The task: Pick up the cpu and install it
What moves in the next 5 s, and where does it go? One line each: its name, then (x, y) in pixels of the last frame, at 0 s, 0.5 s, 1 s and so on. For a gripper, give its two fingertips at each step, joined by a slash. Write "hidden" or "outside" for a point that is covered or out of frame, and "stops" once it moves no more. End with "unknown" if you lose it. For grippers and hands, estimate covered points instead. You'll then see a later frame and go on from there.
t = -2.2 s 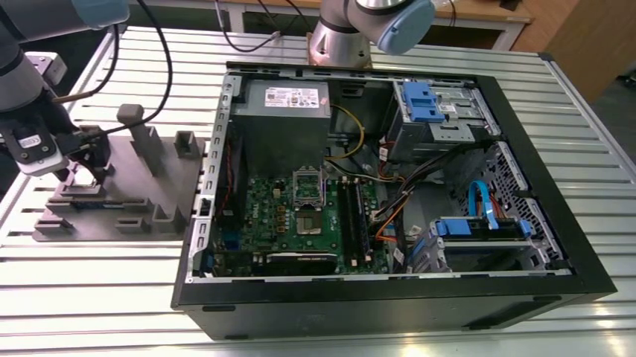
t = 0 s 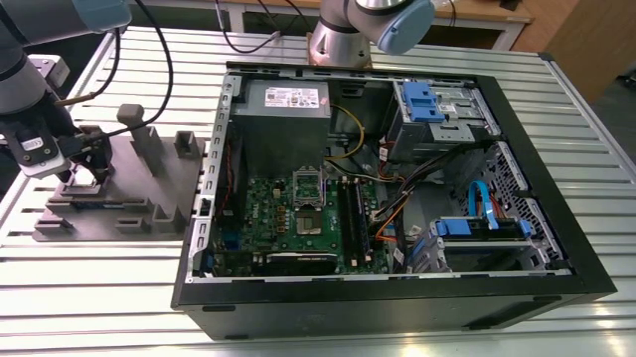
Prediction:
square silver CPU: (81, 184) (81, 184) (81, 184) (81, 184) (81, 183) (81, 181) (79, 179) (77, 177) (75, 174) (74, 172) (65, 161)
gripper: (105, 182)/(72, 183) (105, 182)/(73, 183) (105, 183)/(73, 183) (103, 183)/(76, 183) (102, 183)/(78, 183) (101, 182)/(77, 182) (98, 178)/(73, 178) (98, 178)/(73, 178) (98, 177)/(72, 177) (96, 175)/(70, 175) (89, 167)/(63, 167)

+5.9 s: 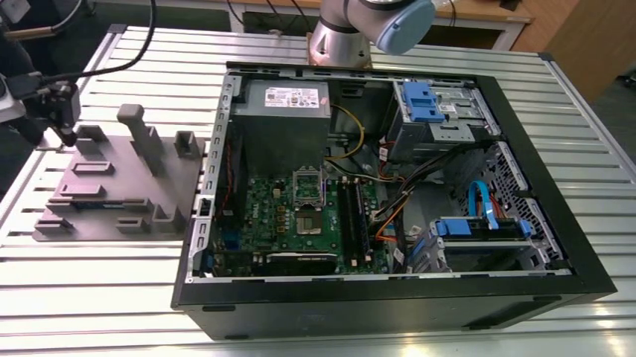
square silver CPU: (50, 143) (39, 131) (29, 119) (18, 106) (9, 93) (1, 77) (2, 75) (11, 73) (35, 75) (57, 76) (78, 77)
gripper: (75, 150)/(47, 150) (67, 139)/(37, 139) (57, 128)/(27, 128) (47, 116)/(15, 115) (36, 102)/(2, 102) (24, 88)/outside (21, 83)/outside (37, 84)/(2, 83) (59, 85)/(23, 84) (80, 85)/(45, 85) (100, 86)/(65, 85)

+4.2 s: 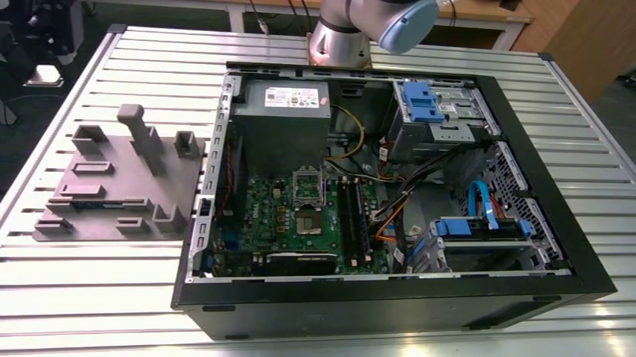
square silver CPU: (45, 75) (66, 77) (87, 78) (109, 78) (127, 79) (146, 80) (169, 82) (189, 83) (207, 83) (227, 84) (247, 85)
gripper: (67, 85)/(32, 84) (88, 86)/(53, 85) (108, 86)/(74, 86) (128, 87)/(94, 86) (148, 88)/(115, 87) (168, 89)/(135, 88) (188, 89)/(155, 89) (207, 90)/(175, 89) (226, 91)/(194, 90) (245, 92)/(213, 91) (264, 92)/(232, 91)

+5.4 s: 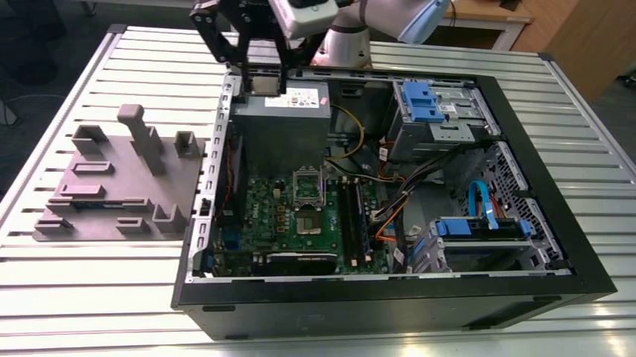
square silver CPU: (264, 86) (276, 89) (283, 94) (287, 103) (300, 111) (314, 116) (321, 118) (323, 119) (324, 119) (326, 127) (327, 136)
gripper: (278, 93)/(247, 92) (296, 94)/(266, 93) (299, 99)/(268, 99) (300, 110)/(269, 109) (313, 117)/(281, 116) (330, 121)/(300, 120) (338, 124)/(307, 124) (339, 126)/(308, 125) (339, 126)/(308, 125) (340, 133)/(310, 133) (343, 140)/(313, 140)

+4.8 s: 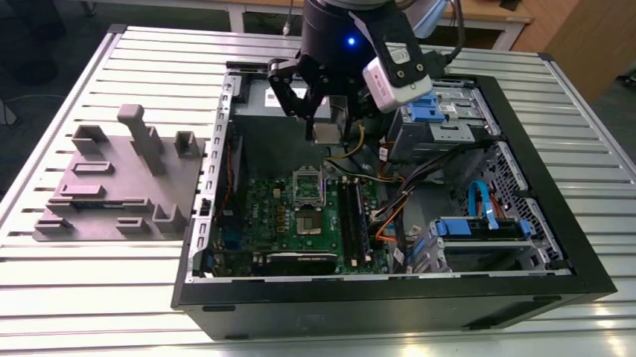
square silver CPU: (327, 133) (328, 141) (328, 148) (327, 153) (326, 159) (324, 164) (323, 169) (322, 174) (321, 179) (319, 184) (318, 190)
gripper: (342, 138)/(312, 137) (343, 144)/(313, 144) (343, 153)/(313, 153) (342, 158)/(313, 158) (341, 163)/(312, 163) (340, 167)/(312, 167) (338, 171)/(311, 171) (337, 178)/(310, 178) (335, 184)/(308, 184) (334, 187)/(307, 187) (333, 192)/(307, 192)

